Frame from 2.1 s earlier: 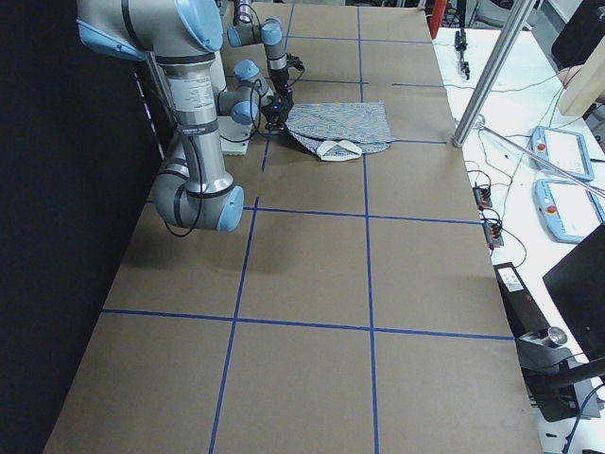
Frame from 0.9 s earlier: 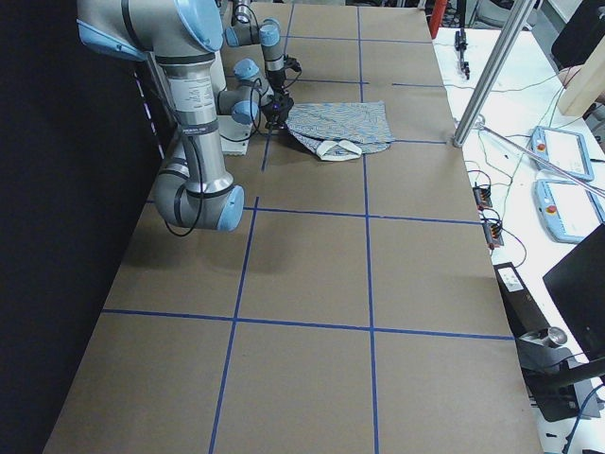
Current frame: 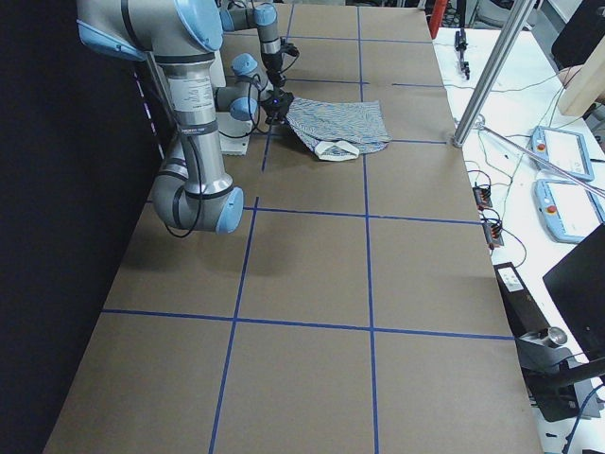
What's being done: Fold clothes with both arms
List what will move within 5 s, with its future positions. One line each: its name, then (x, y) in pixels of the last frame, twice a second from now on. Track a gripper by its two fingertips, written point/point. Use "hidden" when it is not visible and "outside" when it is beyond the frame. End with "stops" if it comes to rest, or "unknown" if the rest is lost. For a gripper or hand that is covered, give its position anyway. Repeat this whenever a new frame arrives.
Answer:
robot's left gripper: (280, 96)/(280, 97) (293, 80)/(294, 80) (324, 81)/(324, 81) (355, 90)/(356, 90) (377, 89)/(382, 92) (377, 81)/(381, 83) (370, 69)/(372, 70) stops
robot's right gripper: (288, 124)/(288, 124) (304, 115)/(304, 115) (337, 112)/(337, 113) (364, 125)/(363, 127) (395, 122)/(389, 134) (400, 116)/(391, 134) (392, 128)/(384, 149) (345, 116)/(335, 134) (329, 130)/(327, 134) (336, 135)/(336, 135) (341, 136)/(341, 136)

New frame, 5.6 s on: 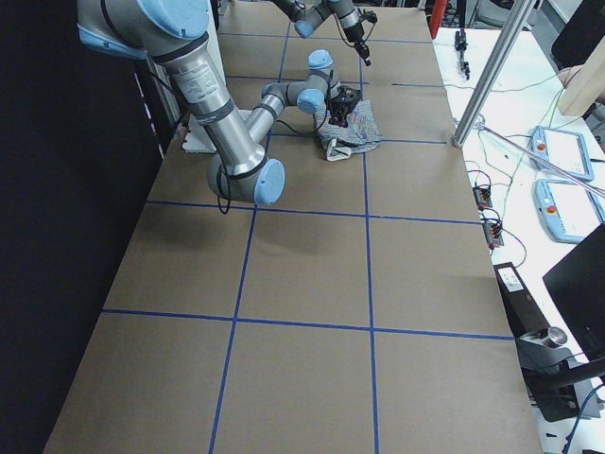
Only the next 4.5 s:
robot's right gripper: (345, 127)/(345, 127) (332, 132)/(332, 132) (330, 139)/(330, 139) (337, 142)/(337, 142) (338, 145)/(338, 145) (340, 147)/(340, 147) (340, 148)/(340, 148) (340, 150)/(340, 150) (339, 151)/(339, 151) (349, 148)/(341, 159)

